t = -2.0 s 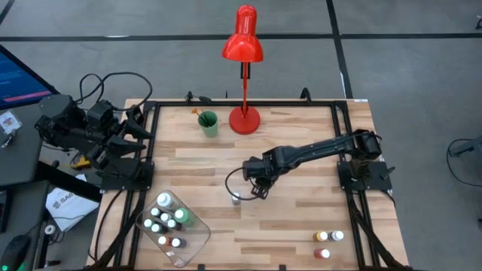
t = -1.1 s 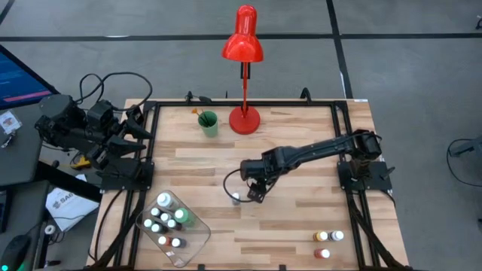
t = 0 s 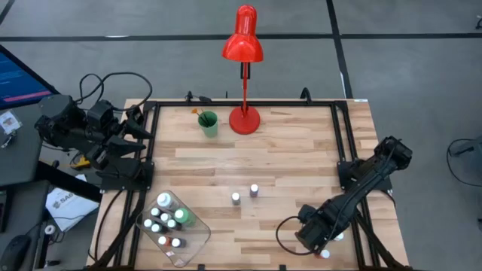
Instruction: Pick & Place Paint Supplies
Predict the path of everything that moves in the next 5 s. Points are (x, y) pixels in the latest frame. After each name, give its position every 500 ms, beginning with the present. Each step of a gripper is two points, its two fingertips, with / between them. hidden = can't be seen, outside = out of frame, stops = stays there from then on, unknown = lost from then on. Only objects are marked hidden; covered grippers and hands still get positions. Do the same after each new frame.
robot's right gripper: (318, 239)/(326, 226) (321, 242)/(328, 231) (320, 238)/(323, 233) (283, 211)/(286, 207) (254, 203)/(256, 198) (254, 213)/(256, 207) (248, 216)/(250, 209) (247, 213)/(252, 199) (292, 229)/(301, 216) (335, 241)/(348, 233) (334, 242)/(345, 235)

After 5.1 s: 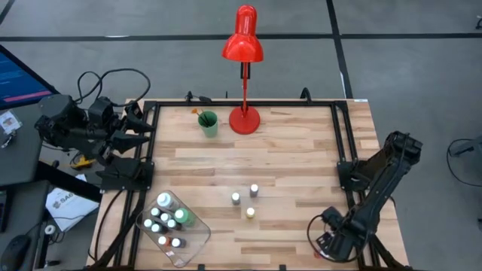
robot's right gripper: (332, 242)/(344, 234) (336, 241)/(340, 238) (307, 217)/(312, 214) (271, 202)/(274, 198) (267, 207)/(270, 202) (264, 212)/(271, 199) (295, 234)/(306, 222) (318, 260)/(331, 249) (317, 266)/(329, 256) (319, 262)/(324, 258) (285, 224)/(286, 224)

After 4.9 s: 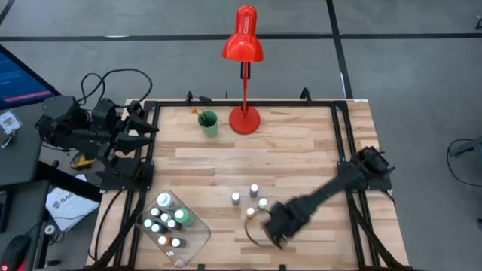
purple paint bottle: (254, 191) (254, 191) (254, 191) (254, 191) (254, 191) (256, 191) (261, 191) (266, 191) stops
red paint bottle: hidden (297, 193) (303, 171) (303, 167) (295, 163) (261, 166) (239, 169) stops
robot's left gripper: (160, 131)/(155, 140) (160, 131)/(155, 140) (160, 130)/(155, 140) (161, 130)/(156, 140) (161, 129)/(156, 140) (162, 130)/(157, 141) (169, 132)/(165, 142) (172, 133)/(168, 144) (178, 136)/(175, 146) stops
robot's right gripper: (292, 234)/(293, 233) (283, 204)/(284, 202) (293, 167)/(298, 157) (303, 163)/(310, 154) (288, 164)/(291, 160) (246, 163)/(249, 159) (233, 169)/(236, 164) (232, 167)/(235, 162) (235, 162)/(237, 158) (234, 165)/(236, 159) (233, 166)/(237, 156)

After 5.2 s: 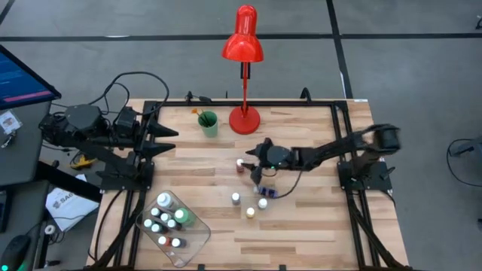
robot's left gripper: (178, 134)/(175, 144) (178, 134)/(175, 144) (212, 138)/(212, 148) (241, 154)/(240, 163) (246, 154)/(244, 165) (245, 158)/(243, 169) (244, 156)/(243, 167) (241, 158)/(240, 168) (244, 159)/(243, 168) (243, 160)/(242, 169) (243, 162)/(243, 167)
robot's right gripper: (240, 164)/(245, 154) (269, 199)/(273, 188) (269, 184)/(272, 175) (298, 135)/(298, 135) (307, 139)/(307, 139) (303, 146)/(303, 146) (301, 150)/(301, 150) (298, 156)/(298, 156) stops

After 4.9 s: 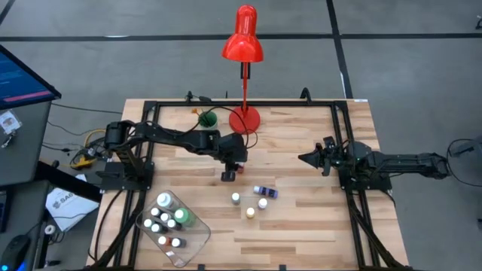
red paint bottle: (240, 166) (213, 180) (186, 193) (177, 208) (184, 213) (185, 218) (188, 224) (194, 221) (202, 206) (209, 194) (209, 195)
large green paint bottle: (185, 217) (185, 217) (185, 217) (186, 220) (190, 232) (186, 231) stops
robot's left gripper: (243, 162)/(243, 167) (236, 169)/(236, 173) (185, 185)/(183, 191) (180, 209)/(177, 215) (183, 205)/(182, 211) (183, 211)/(181, 216) (191, 223)/(189, 229) (192, 225)/(190, 231) (199, 191)/(198, 197) (210, 190)/(209, 196) (211, 191)/(208, 200)

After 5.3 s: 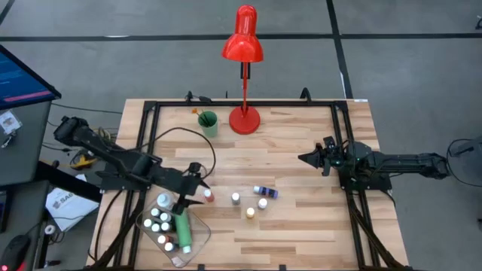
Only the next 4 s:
robot's left gripper: (210, 190)/(204, 204) (186, 226)/(174, 237) (185, 238)/(173, 249) (190, 243)/(178, 251) (193, 246)/(180, 254) (198, 245)/(186, 253) (195, 245)/(183, 253) (192, 251)/(181, 257) (194, 248)/(182, 254)

